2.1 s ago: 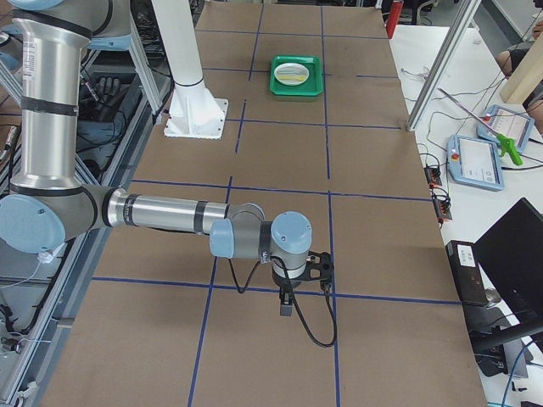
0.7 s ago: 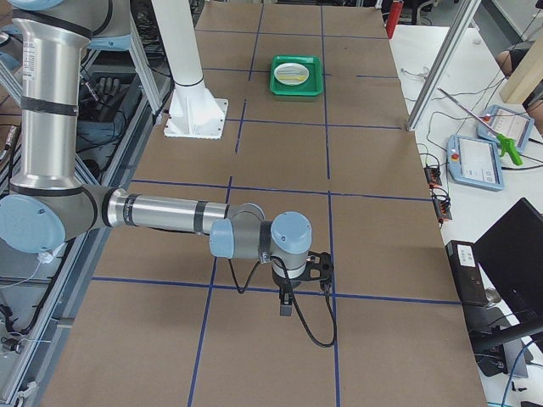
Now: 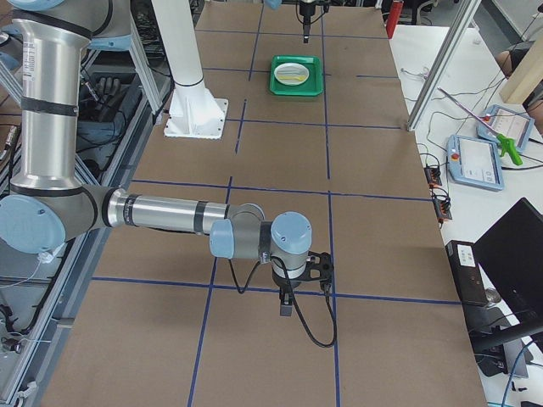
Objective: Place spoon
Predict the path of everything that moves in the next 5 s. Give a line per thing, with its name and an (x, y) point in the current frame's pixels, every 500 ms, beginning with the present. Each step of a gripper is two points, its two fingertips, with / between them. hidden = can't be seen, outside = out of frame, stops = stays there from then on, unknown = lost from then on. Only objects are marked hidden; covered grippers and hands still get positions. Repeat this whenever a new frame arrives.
right gripper: (305, 43)/(305, 42) (300, 64)/(300, 62) (297, 75)/(297, 73) (294, 79)/(294, 76) (292, 82)/(292, 78) (291, 82)/(291, 79) (291, 81)/(291, 79) (290, 79)/(290, 77) (291, 72)/(291, 70) (293, 72)/(293, 70) (294, 76)/(294, 74)

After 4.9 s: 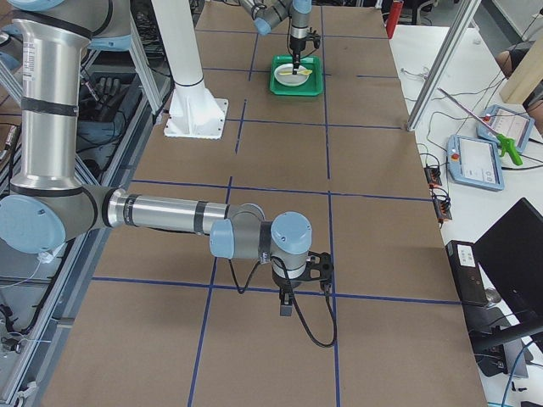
yellow plastic spoon: (296, 72) (294, 80) (292, 87) stops
right gripper: (294, 74)/(294, 72) (292, 82)/(292, 80) (290, 88)/(290, 86) (291, 89)/(291, 86) (291, 89)/(291, 86) (297, 78)/(297, 74) (308, 58)/(308, 55) (313, 47)/(313, 45) outside outside outside

